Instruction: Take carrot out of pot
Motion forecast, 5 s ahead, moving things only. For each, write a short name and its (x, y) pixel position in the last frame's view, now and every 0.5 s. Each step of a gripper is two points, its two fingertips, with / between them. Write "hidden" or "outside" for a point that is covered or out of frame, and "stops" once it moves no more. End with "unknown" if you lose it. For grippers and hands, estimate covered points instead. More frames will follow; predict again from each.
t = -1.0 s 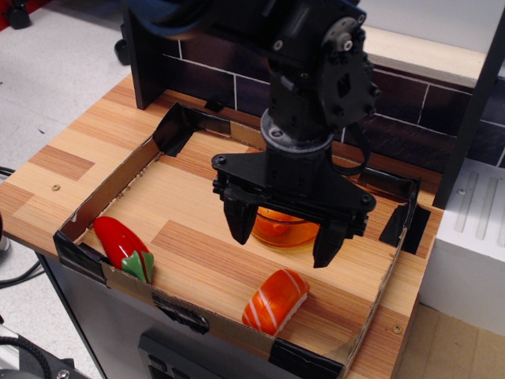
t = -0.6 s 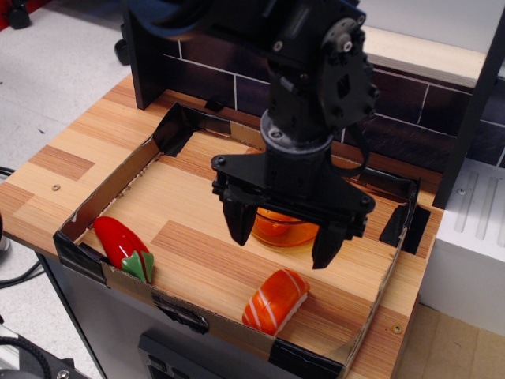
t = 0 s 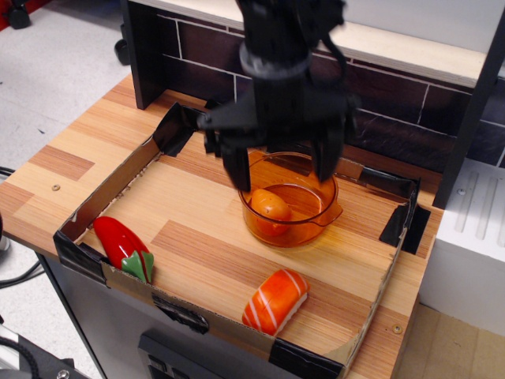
orange toy carrot: (271, 212) (271, 212) (271, 212) (277, 212) (284, 201) (287, 196) (290, 186) (257, 124) (160, 138) (160, 158) (160, 177)
black robot gripper: (243, 190)/(324, 181) (255, 172)/(317, 145) (263, 201)/(316, 171) (263, 218)/(312, 188) (264, 223)/(309, 195) (269, 215)/(310, 188) (275, 207)/(309, 183) (241, 149)/(276, 124) (144, 160)/(181, 134) (142, 179)/(184, 153) (141, 198)/(187, 171)

